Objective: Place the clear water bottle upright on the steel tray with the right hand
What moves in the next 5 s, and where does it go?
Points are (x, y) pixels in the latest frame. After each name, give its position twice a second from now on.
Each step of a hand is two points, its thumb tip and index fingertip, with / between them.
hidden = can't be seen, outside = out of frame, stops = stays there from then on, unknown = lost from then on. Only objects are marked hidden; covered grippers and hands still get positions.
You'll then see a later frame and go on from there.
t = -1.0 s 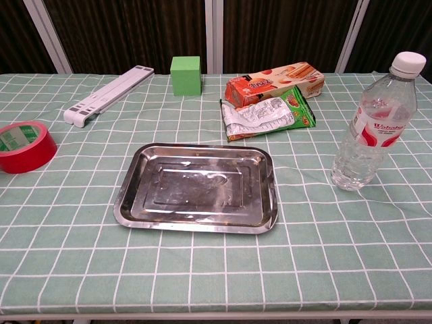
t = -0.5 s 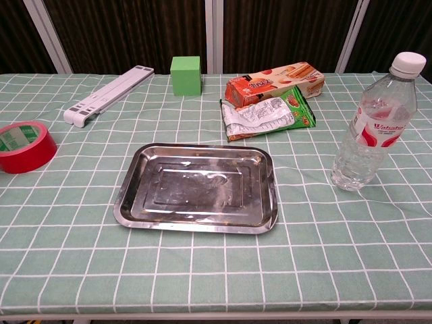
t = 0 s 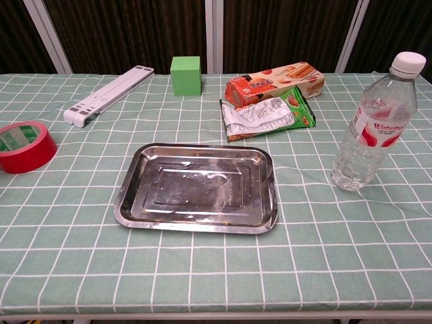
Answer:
clear water bottle: (376, 126) (376, 126) (377, 117) (373, 94) (359, 73) (345, 50) (349, 67) (338, 56) (333, 65) (261, 98) (227, 126)
right robot hand: outside (362, 146)/(360, 76) (351, 135)/(352, 99) (340, 115)/(342, 93) (326, 91)/(329, 71) (315, 62)/(316, 43) (317, 87)/(319, 64) (307, 75)/(311, 52) (301, 85)/(303, 62) (231, 121)/(234, 95) (199, 148)/(202, 118)

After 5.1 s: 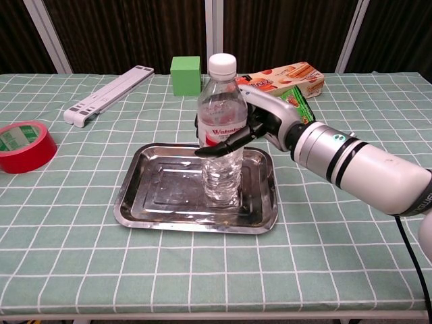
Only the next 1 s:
right robot hand: (195, 153)/(198, 122) (211, 158)/(212, 92) (356, 153)/(315, 83)

